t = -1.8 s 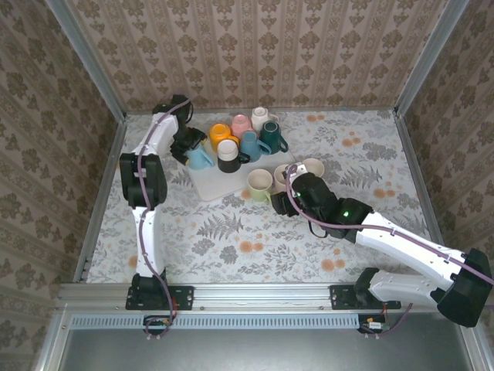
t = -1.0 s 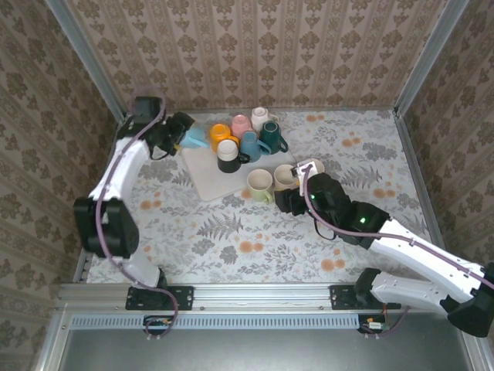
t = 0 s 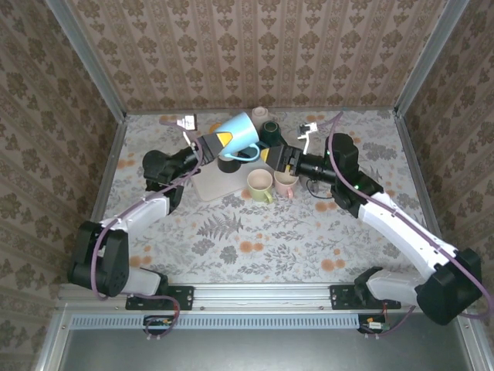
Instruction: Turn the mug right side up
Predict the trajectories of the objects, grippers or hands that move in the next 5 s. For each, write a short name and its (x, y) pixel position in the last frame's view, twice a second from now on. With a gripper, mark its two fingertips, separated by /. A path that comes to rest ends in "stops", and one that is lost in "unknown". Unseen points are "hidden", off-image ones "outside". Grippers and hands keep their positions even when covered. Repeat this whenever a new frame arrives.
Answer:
light blue mug: (237, 135) (238, 141) (239, 141) (246, 158) (232, 195) hidden hidden hidden hidden (236, 192) (236, 192)
robot's left gripper: (233, 135)/(230, 135) (235, 140)/(233, 142) (236, 140)/(233, 142) (205, 142)/(220, 144) (147, 161)/(176, 150) (144, 165)/(173, 153) (147, 164)/(175, 153) (146, 164)/(175, 153) (146, 164)/(175, 154) (148, 165)/(177, 154) (162, 159)/(191, 151)
robot's right gripper: (262, 154)/(272, 156) (253, 153)/(256, 154) (253, 155)/(253, 155) (260, 171)/(261, 170) (240, 207)/(242, 205) (238, 208)/(240, 206) (242, 203)/(244, 201) (242, 199)/(244, 198) (239, 200)/(245, 196) (236, 197)/(249, 191) (252, 173)/(267, 167)

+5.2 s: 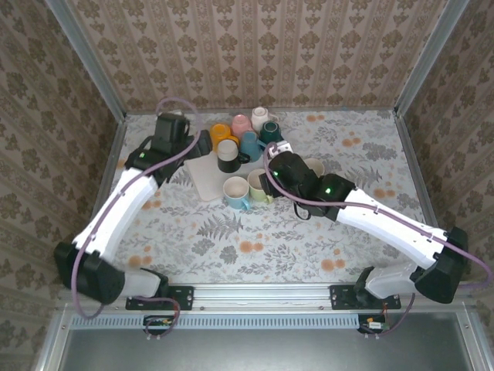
black mug with white base: (229, 156) (229, 156) (229, 156) (228, 157) (223, 161) (219, 164) (208, 150) (212, 136) (221, 138) (225, 145) (231, 161)
robot's left gripper: (174, 146)/(203, 140) (206, 149)/(231, 138) (214, 156)/(236, 141) (215, 160)/(234, 144) (210, 167)/(226, 155) (209, 166)/(223, 155) (196, 154)/(212, 142) (197, 136)/(211, 132) (210, 136)/(219, 146) (216, 141)/(224, 154) (212, 144)/(226, 163)
robot's right gripper: (265, 176)/(283, 169) (282, 185)/(303, 178) (297, 182)/(317, 177) (296, 181)/(316, 176) (293, 183)/(313, 177) (292, 183)/(311, 178) (288, 180)/(307, 173) (275, 172)/(290, 168) (249, 163)/(256, 167) (239, 167)/(241, 170) (235, 172)/(236, 173)

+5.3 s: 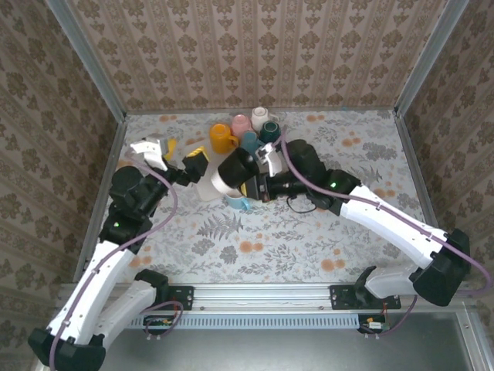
black mug with white base: (235, 172) (208, 214) (207, 212) (210, 205) stops
robot's left gripper: (176, 141)/(203, 147) (116, 165)/(149, 152) (116, 168)/(148, 154) (117, 169)/(149, 154) (118, 168)/(150, 154) (119, 169)/(150, 154) (120, 168)/(152, 154) (145, 154)/(176, 145) (180, 130)/(207, 121) (201, 131)/(224, 121) (203, 136)/(224, 125)
robot's right gripper: (242, 189)/(245, 188) (218, 227)/(221, 224) (215, 226)/(218, 223) (217, 220)/(220, 218) (218, 218)/(221, 217) (211, 218)/(224, 214) (206, 215)/(222, 209) (219, 186)/(236, 178) (262, 176)/(279, 172) (279, 176)/(295, 173) (281, 180)/(297, 177)

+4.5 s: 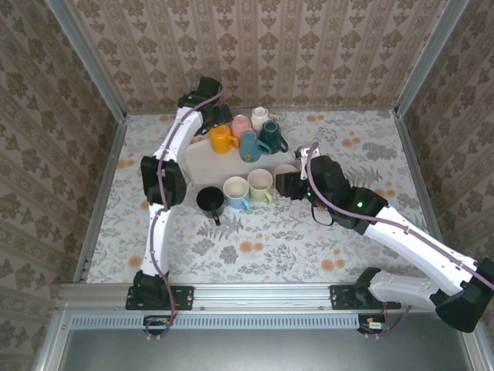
orange mug: (222, 138) (222, 138) (216, 148) (214, 151) (214, 151) (214, 151) (214, 151) (213, 149) (213, 139) (223, 135) (233, 131)
robot's left gripper: (201, 129)/(224, 119) (203, 136)/(224, 125) (196, 146)/(218, 135) (200, 144)/(223, 133) (200, 143)/(222, 131) (197, 148)/(220, 136) (201, 151)/(222, 139) (203, 157)/(220, 148) (200, 138)/(219, 128) (222, 118)/(228, 112) (238, 124)/(241, 131)
robot's right gripper: (279, 176)/(295, 173) (280, 180)/(296, 177) (279, 178)/(295, 176) (278, 180)/(293, 178) (276, 183)/(292, 181) (275, 182)/(290, 181) (273, 185)/(289, 183) (274, 187)/(289, 185) (273, 185)/(287, 183) (254, 171)/(265, 169) (245, 159)/(251, 160)

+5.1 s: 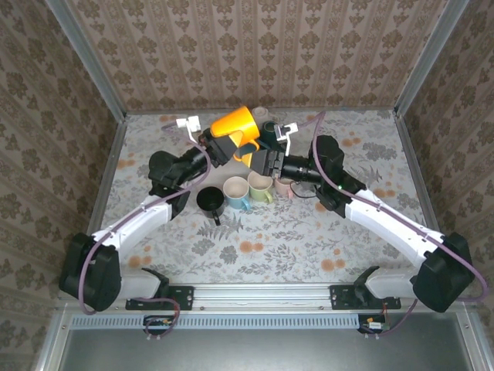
orange mug: (235, 130) (237, 139) (250, 149) (241, 218) (227, 241) (213, 249) stops
robot's left gripper: (237, 125)/(241, 133) (239, 135)/(245, 145) (229, 139)/(242, 152) (177, 142)/(205, 140) (161, 151)/(192, 148) (161, 152)/(191, 148) (161, 153)/(191, 149) (164, 154)/(193, 150) (168, 155)/(197, 151) (173, 155)/(201, 152) (175, 155)/(203, 152)
robot's right gripper: (243, 158)/(248, 159) (245, 158)/(246, 158) (251, 164)/(252, 165) (257, 229)/(260, 225) (242, 264)/(244, 260) (227, 258)/(229, 253) (225, 257)/(231, 243) (233, 209)/(245, 192) (255, 135)/(271, 129) (263, 128)/(282, 123) (263, 130)/(280, 126)

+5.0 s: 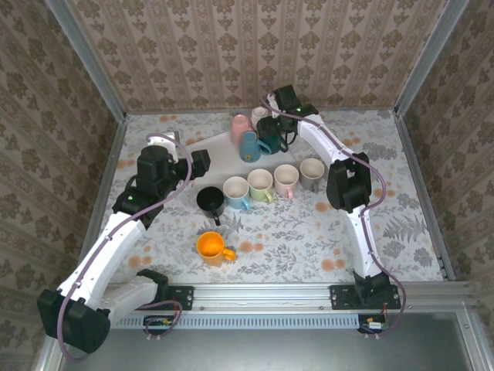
dark green mug: (272, 138) (272, 138) (272, 138) (273, 139) (275, 130) (287, 107) (285, 96) (271, 96) (261, 111) (262, 118) (262, 152)
robot's left gripper: (175, 155)/(203, 152) (176, 156)/(204, 153) (177, 156)/(205, 154) (178, 157)/(205, 154) (178, 157)/(205, 154) (187, 153)/(214, 153) (234, 135)/(244, 137) (257, 133)/(257, 135) (255, 134)/(256, 137) (258, 140)/(258, 142) (252, 172)/(255, 175)
robot's right gripper: (262, 130)/(280, 126) (261, 131)/(279, 127) (260, 132)/(278, 128) (265, 131)/(277, 128) (268, 125)/(283, 125) (294, 87)/(307, 95) (302, 83)/(301, 98) (288, 82)/(283, 96) (278, 98)/(273, 111) (282, 103)/(277, 115) (316, 121)/(327, 133)

